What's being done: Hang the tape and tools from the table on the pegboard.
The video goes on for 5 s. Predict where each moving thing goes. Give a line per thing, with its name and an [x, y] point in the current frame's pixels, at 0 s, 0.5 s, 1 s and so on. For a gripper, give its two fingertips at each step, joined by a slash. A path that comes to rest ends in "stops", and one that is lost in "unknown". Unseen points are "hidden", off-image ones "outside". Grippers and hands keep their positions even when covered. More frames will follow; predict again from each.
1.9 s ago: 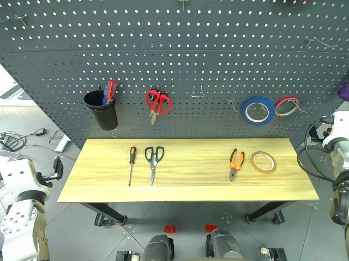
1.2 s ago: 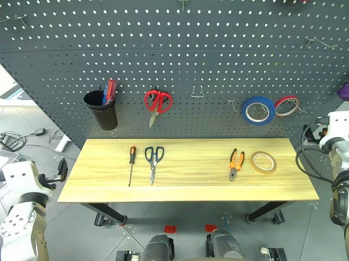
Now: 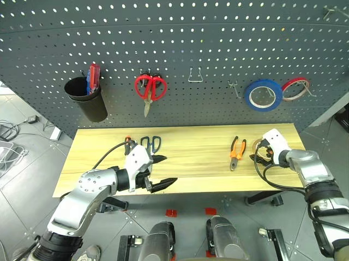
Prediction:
yellow tape roll: [265, 150] [268, 144] [271, 138] [258, 111] [242, 93] [231, 88] [227, 87] [226, 87] [220, 86] stops
orange-handled pliers: [237, 153] [237, 152] [237, 151] [235, 149] [235, 148] [234, 147] [232, 147] [230, 145] [217, 137] [188, 56] [175, 26]
blue-handled scissors: [151, 153] [150, 151] [149, 150] [148, 149] [147, 149] [145, 149] [144, 149] [143, 149] [141, 149] stops
orange and black screwdriver: [127, 154] [126, 152] [125, 151] [124, 150] [124, 151] [122, 151] [121, 151] [119, 152] [116, 153] stops
left gripper: [178, 178]/[167, 158] [184, 179]/[174, 157] [190, 179]/[181, 155] [188, 165]/[177, 141] [185, 156]/[172, 133] [175, 175]/[165, 151] [171, 180]/[163, 156] [171, 178]/[162, 154] [161, 168]/[148, 147] [154, 145]/[138, 125] [152, 118]/[133, 102]
right gripper: [249, 156]/[266, 145] [255, 151]/[267, 143] [261, 147]/[268, 142] [247, 124]/[252, 122] [232, 106]/[236, 104] [227, 138]/[239, 130] [227, 146]/[240, 142] [226, 147]/[234, 145] [214, 143]/[219, 142] [185, 76]/[191, 74] [172, 48]/[178, 45]

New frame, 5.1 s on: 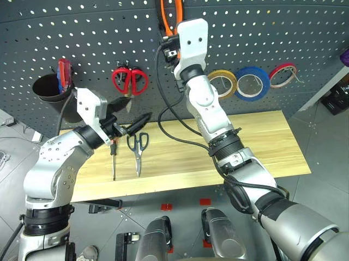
yellow tape roll: [220, 84] [219, 84] [222, 84] [224, 84] [225, 84] [226, 84] [226, 84] [227, 83] [225, 82] stops
orange-handled pliers: [173, 23] [174, 38] [177, 49] [182, 56] [185, 58] [186, 57] [187, 57] [188, 56] [186, 54] stops
blue-handled scissors: [138, 150] [138, 150] [139, 150] [140, 149] [141, 148] [141, 146] [143, 142] [136, 142] [140, 116] [130, 83] [136, 78]
left gripper: [152, 113]/[132, 98] [152, 108]/[131, 94] [153, 102]/[130, 90] [147, 125]/[124, 119] [144, 143]/[124, 139] [146, 149]/[133, 147] [145, 149]/[140, 148] [138, 152]/[134, 151] [137, 130]/[133, 127] [129, 107]/[121, 103] [131, 118]/[108, 112]
right gripper: [170, 45]/[177, 42] [172, 56]/[179, 54] [176, 66]/[182, 64] [166, 106]/[183, 96] [161, 149]/[176, 130] [160, 168]/[169, 145] [162, 163]/[172, 140] [179, 142]/[192, 121] [183, 134]/[194, 104] [180, 127]/[192, 97] [170, 127]/[183, 97]

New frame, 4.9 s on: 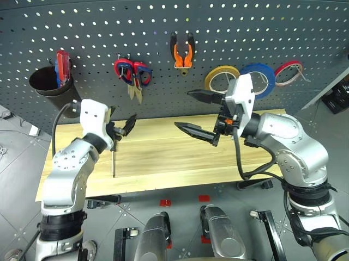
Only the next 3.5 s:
yellow tape roll: [223, 81] [229, 78] [228, 73] [228, 72] [230, 74] [230, 76] [229, 80] [228, 85]
orange-handled pliers: [183, 53] [190, 49] [186, 43] [183, 42] [188, 44] [189, 47] [190, 52] [192, 58]
blue-handled scissors: [135, 79] [139, 76] [131, 73] [127, 72] [132, 72] [134, 74] [136, 77] [140, 81]
orange and black screwdriver: [113, 150] [115, 145] [111, 144] [101, 148] [54, 69] [34, 43] [46, 57] [59, 70]
left gripper: [136, 114]/[114, 107] [110, 134]/[82, 132] [115, 139]/[100, 138] [107, 143]/[101, 142] [61, 70]/[53, 65] [31, 25]/[18, 21] [27, 17]/[8, 16] [52, 28]/[4, 24]
right gripper: [174, 123]/[187, 93] [152, 140]/[166, 115] [146, 142]/[160, 118] [157, 139]/[169, 112] [157, 119]/[170, 87] [153, 105]/[167, 74] [152, 101]/[168, 70] [159, 98]/[176, 72]

